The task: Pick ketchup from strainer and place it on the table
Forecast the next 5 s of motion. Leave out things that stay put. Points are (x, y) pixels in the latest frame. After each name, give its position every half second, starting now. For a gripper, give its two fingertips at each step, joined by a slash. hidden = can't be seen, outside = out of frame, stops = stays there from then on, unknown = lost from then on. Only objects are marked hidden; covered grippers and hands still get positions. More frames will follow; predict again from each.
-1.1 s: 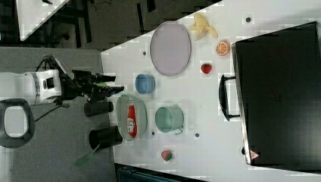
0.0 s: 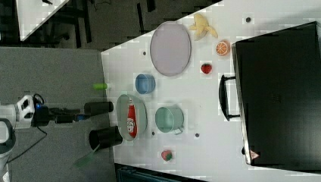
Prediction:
red ketchup bottle: (132, 120) (132, 120) (132, 120) (132, 120) (132, 120) (130, 118) (126, 115) (108, 101) (101, 86) (148, 63) (187, 69)
black robot gripper: (89, 117)/(81, 112) (100, 126)/(93, 123) (113, 133)/(107, 131) (133, 132)/(127, 130) (136, 131)/(131, 129) (135, 130)/(130, 128) (134, 128)/(127, 126) (116, 116)/(109, 114) (109, 103)/(102, 101) (155, 85)/(148, 82) (191, 92)/(184, 89)

